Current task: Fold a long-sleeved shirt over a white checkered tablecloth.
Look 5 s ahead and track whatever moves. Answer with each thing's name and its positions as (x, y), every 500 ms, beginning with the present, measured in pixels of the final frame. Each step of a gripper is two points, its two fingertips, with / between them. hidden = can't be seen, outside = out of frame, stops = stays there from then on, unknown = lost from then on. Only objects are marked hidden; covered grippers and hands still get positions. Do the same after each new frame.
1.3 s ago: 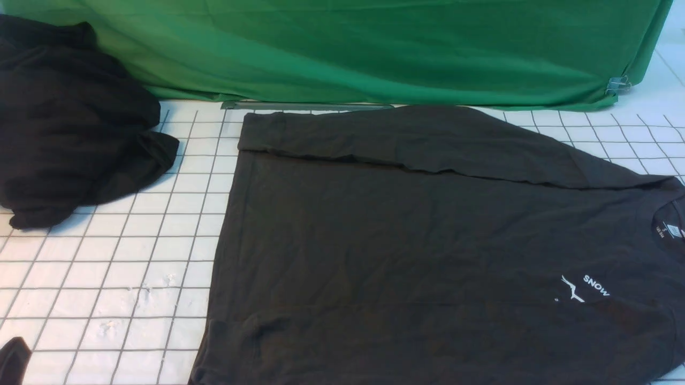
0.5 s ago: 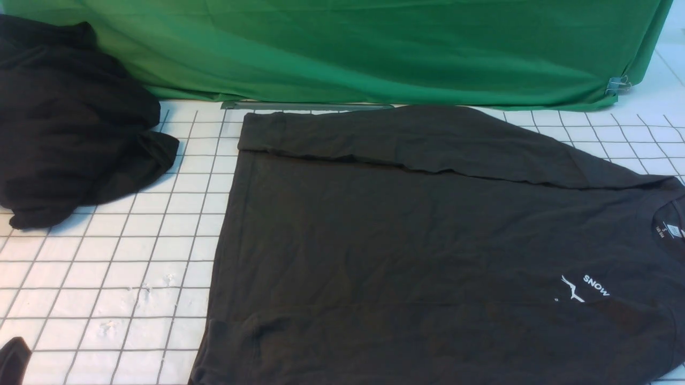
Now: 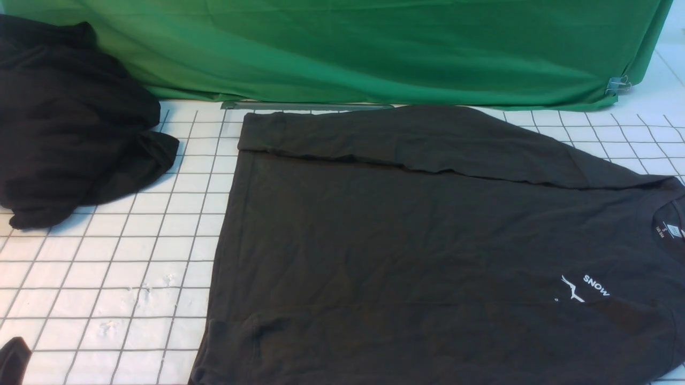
robot's left gripper: outside/(13, 348) outside/(13, 348) (49, 344)/(44, 326) outside (115, 292)/(115, 292) (202, 314)/(228, 315) (214, 331)/(233, 332) (221, 306)/(224, 306) (243, 136)/(246, 136) (241, 170)/(248, 168) (243, 151)/(265, 140)

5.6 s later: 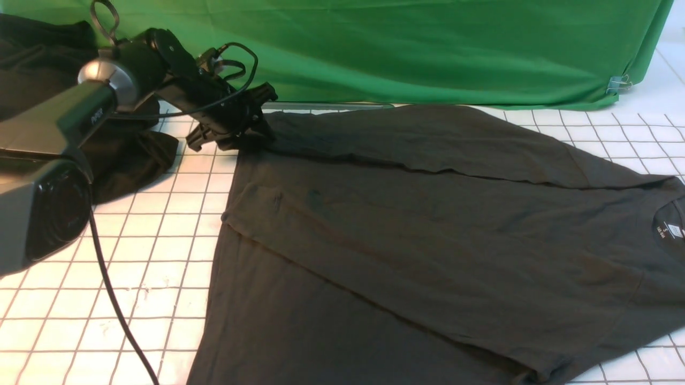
dark long-sleeved shirt: (430, 251) (430, 251) (429, 251) (429, 254) (429, 257) (429, 257) (429, 257) (429, 259) (430, 259) (430, 260) (422, 289)
robot's left gripper: (258, 144)/(272, 135) (263, 116)/(264, 115) (254, 87)/(255, 87) (232, 259)/(233, 259) (192, 275)/(235, 269) outside (220, 384)/(223, 383) (196, 364)/(199, 364) (196, 362)/(200, 361) (195, 355)/(198, 355) outside
robot's right gripper: outside outside outside outside outside outside (646, 379)/outside outside/(548, 375) outside/(522, 363) (523, 381)/(524, 377) outside

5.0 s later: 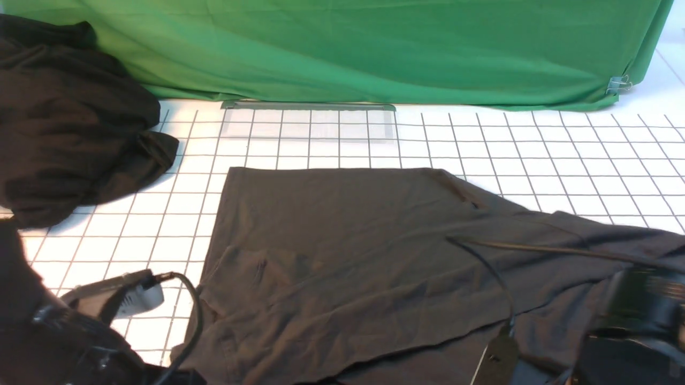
dark long-sleeved shirt: (422, 289) (420, 274) (418, 259) (416, 243) stops
robot's left gripper: outside (193, 292)/(198, 291) (215, 195)/(221, 192) (224, 194)/(233, 189) (205, 130)/(233, 114) (215, 143)/(222, 141) (255, 190)/(255, 190) (239, 129)/(239, 129) (234, 166)/(234, 166) (239, 161)/(239, 161) (239, 161)/(240, 161)
robot's right gripper: outside (532, 284)/(535, 281) (488, 191)/(492, 188) (453, 192)/(467, 183) (448, 163)/(473, 151) (485, 120)/(491, 117) (424, 202)/(424, 202) (426, 126)/(427, 126) (552, 51)/(554, 51) (670, 221)/(681, 221) (647, 303)/(671, 302)

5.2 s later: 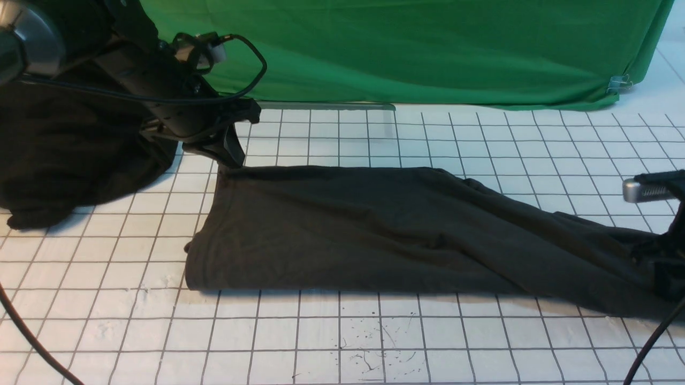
dark long-sleeved shirt: (417, 238) (417, 238) (418, 238) (421, 236) (423, 236) (424, 236) (424, 236) (437, 237) (449, 238) (410, 236) (398, 235)
robot's left gripper: (239, 160)/(240, 160) (240, 155)/(240, 155) (240, 155)/(240, 155) (241, 155)/(241, 155) (241, 154)/(243, 154) (237, 154)/(253, 151) (243, 148)/(262, 143) (237, 133)/(244, 131) (92, 100)/(98, 99) (107, 124)/(114, 122) (109, 123)/(117, 120)
robot's right gripper: (662, 298)/outside outside outside outside outside outside (682, 278)/outside outside outside (402, 141)/(406, 141) (284, 206)/(318, 202)

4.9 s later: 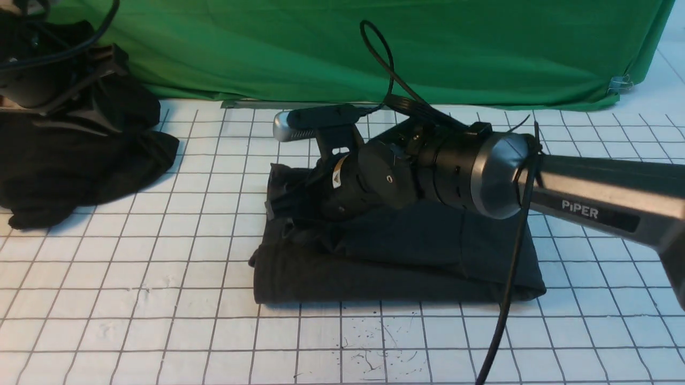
robot's left gripper: (108, 123)/(116, 121) (109, 131)/(119, 128) (116, 158)/(128, 154) (123, 156)/(136, 150) (141, 153)/(155, 149) (139, 153)/(153, 150) (130, 147)/(145, 144) (130, 157)/(144, 154) (117, 155)/(132, 152) (22, 67)/(22, 67) outside
robot's right gripper: (287, 208)/(315, 204) (397, 114)/(412, 111) (632, 181)/(632, 181) (663, 281)/(663, 281) outside outside outside outside outside outside outside

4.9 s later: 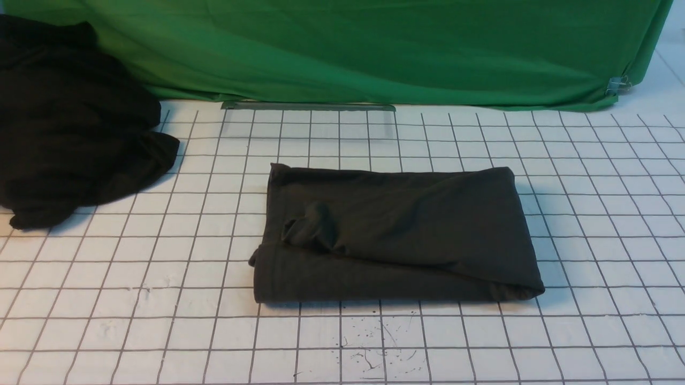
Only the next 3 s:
robot's left gripper: outside outside outside outside (11, 350)/(12, 350) stops

